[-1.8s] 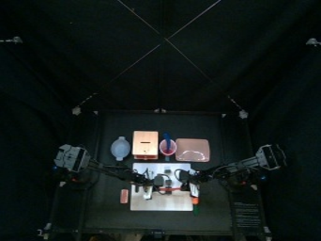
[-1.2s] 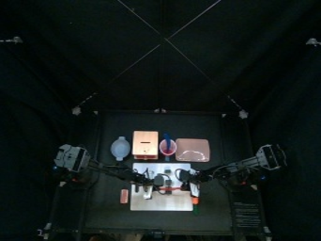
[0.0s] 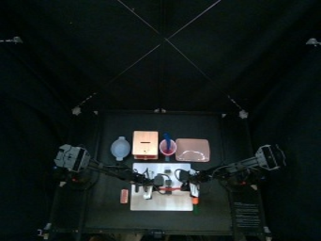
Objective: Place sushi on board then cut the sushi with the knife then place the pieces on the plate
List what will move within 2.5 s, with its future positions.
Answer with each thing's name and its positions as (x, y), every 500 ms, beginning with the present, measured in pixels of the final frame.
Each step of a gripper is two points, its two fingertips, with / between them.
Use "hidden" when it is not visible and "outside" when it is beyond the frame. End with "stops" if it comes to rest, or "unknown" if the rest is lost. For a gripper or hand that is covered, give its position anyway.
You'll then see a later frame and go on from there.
red plastic knife: (173, 189) (172, 190) (170, 193) (170, 195) (173, 194) (185, 190)
dark green sushi piece: (169, 192) (169, 193) (168, 195) (168, 198) stops
robot's left gripper: (159, 189)/(159, 194) (159, 189)/(158, 195) (158, 191)/(158, 197) (158, 193)/(157, 199) (160, 189)/(158, 197) (162, 180)/(160, 192)
robot's right gripper: (183, 192)/(183, 190) (182, 193)/(182, 192) (181, 196)/(181, 195) (181, 199)/(181, 197) (184, 197)/(184, 196) (195, 189)/(195, 188)

